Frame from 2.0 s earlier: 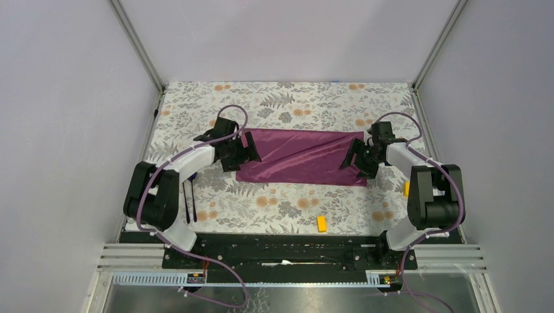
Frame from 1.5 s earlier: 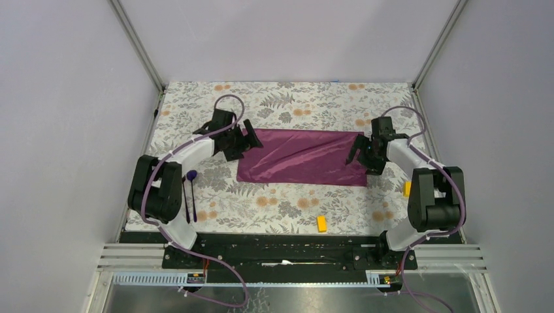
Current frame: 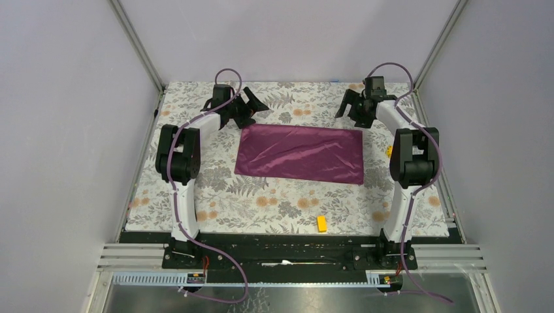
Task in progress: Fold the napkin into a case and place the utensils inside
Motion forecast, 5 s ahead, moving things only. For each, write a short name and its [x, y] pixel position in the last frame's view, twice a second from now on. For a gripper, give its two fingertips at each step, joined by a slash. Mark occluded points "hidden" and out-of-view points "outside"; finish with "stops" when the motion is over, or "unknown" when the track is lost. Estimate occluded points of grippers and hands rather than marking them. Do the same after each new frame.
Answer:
robot's left gripper: [255, 120]/[267, 108] [251, 124]/[263, 111] [247, 118]/[260, 106] [251, 123]/[262, 111] [242, 124]/[258, 115] [228, 136]/[245, 128] [229, 162]/[240, 159] [231, 165]/[237, 164] [243, 175]/[245, 175] [237, 177]/[242, 176] [234, 177]/[241, 176]
robot's right gripper: [337, 117]/[354, 125] [345, 123]/[362, 132] [346, 112]/[365, 120] [322, 125]/[338, 134] [335, 136]/[351, 146] [329, 139]/[347, 147] [325, 145]/[342, 154] [325, 147]/[342, 155] [341, 141]/[362, 147] [352, 155]/[368, 157] [352, 149]/[362, 151]

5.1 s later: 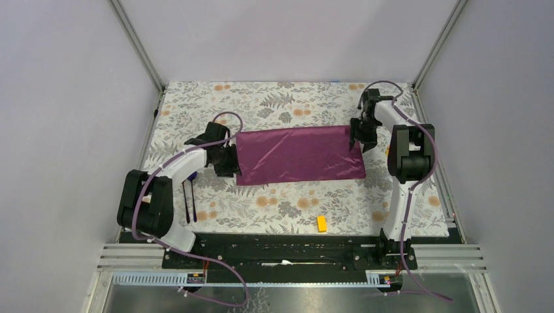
purple cloth napkin: [300, 155] [300, 155] [305, 155] [308, 156] [308, 157] [298, 158] [294, 159] [293, 159] stops
robot's left gripper: [233, 175]/[240, 174] [230, 172]/[242, 170] [227, 171]/[239, 167] [232, 171]/[244, 167] [233, 170]/[245, 166] [233, 167]/[245, 163] [241, 179]/[253, 172] [251, 179]/[259, 174] [255, 179]/[259, 176] stops
robot's right gripper: [351, 150]/[362, 152] [352, 154]/[361, 154] [357, 153]/[357, 153] [377, 153]/[377, 153] [342, 149]/[342, 149] [300, 151]/[300, 151] [284, 154]/[284, 154] [276, 157]/[276, 157] [268, 157]/[268, 157] [266, 160]/[266, 160] [264, 161]/[264, 161]

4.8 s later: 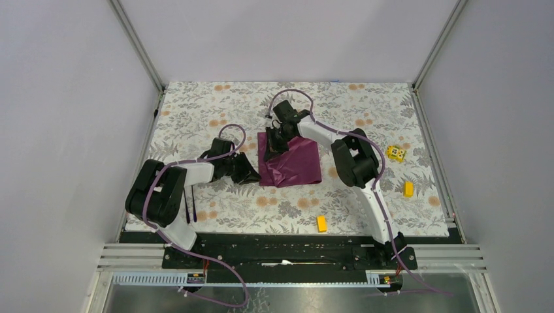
robot's left gripper: [258, 180]/[261, 178] [259, 179]/[261, 178] [260, 179]/[261, 179] [260, 179]/[261, 179] [260, 179]/[261, 179] [260, 180]/[261, 179] [257, 182]/[260, 181] [247, 153]/[256, 148] [257, 135]/[264, 133] stops
robot's right gripper: [265, 160]/[265, 160] [263, 160]/[263, 160] [262, 157]/[262, 157] [260, 157]/[260, 157] [259, 161]/[259, 161] [257, 161]/[257, 161] [254, 158]/[263, 159] [286, 130]/[299, 132] [300, 163]/[310, 165] [300, 159]/[308, 161] [299, 160]/[306, 161]

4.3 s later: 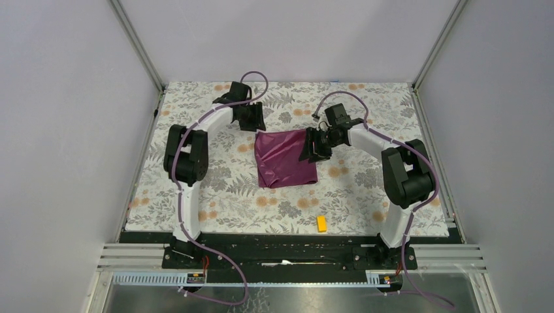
robot's left gripper: [256, 130]/[265, 129] [258, 133]/[266, 133] [260, 133]/[261, 133] [254, 134]/[254, 134] [259, 129]/[259, 129] [251, 126]/[256, 125] [272, 147]/[284, 148] [286, 167]/[294, 168] [281, 171]/[290, 172] [266, 170]/[274, 171] [266, 159]/[283, 162]
robot's right gripper: [300, 160]/[308, 161] [300, 160]/[307, 161] [300, 161]/[306, 162] [303, 168]/[307, 169] [308, 171]/[311, 172] [312, 170]/[316, 171] [307, 163]/[314, 166] [307, 169]/[314, 172] stops

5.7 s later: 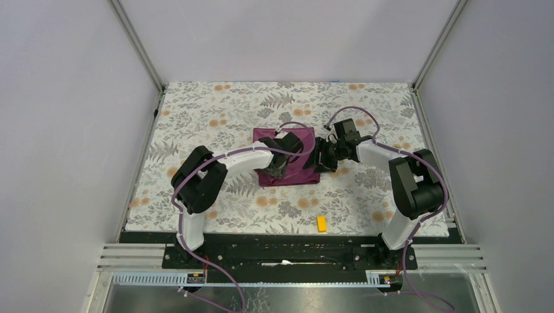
purple cloth napkin: [287, 156] [287, 156] [287, 156] [287, 156] [286, 157] [286, 152] [286, 146] [287, 141] [290, 140] [296, 146] [296, 148]
robot's left gripper: [260, 170]/[274, 174] [261, 168]/[281, 174] [260, 170]/[279, 175] [243, 176]/[259, 179] [242, 160]/[260, 155] [263, 142]/[280, 137] [270, 127]/[286, 123] [253, 117]/[267, 110] [260, 128]/[271, 121] [265, 153]/[274, 148] [256, 171]/[265, 164]
robot's right gripper: [304, 167]/[314, 171] [304, 166]/[313, 170] [304, 167]/[313, 170] [304, 167]/[313, 170] [309, 176]/[318, 180] [316, 177]/[326, 181] [319, 182]/[321, 183] [330, 135]/[331, 135] [322, 135]/[336, 137] [322, 153]/[335, 158] [325, 166]/[335, 176]

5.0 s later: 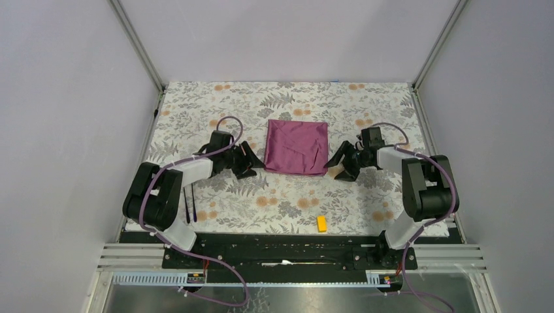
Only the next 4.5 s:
robot's right gripper: [325, 167]/[335, 177] [325, 169]/[328, 177] stops

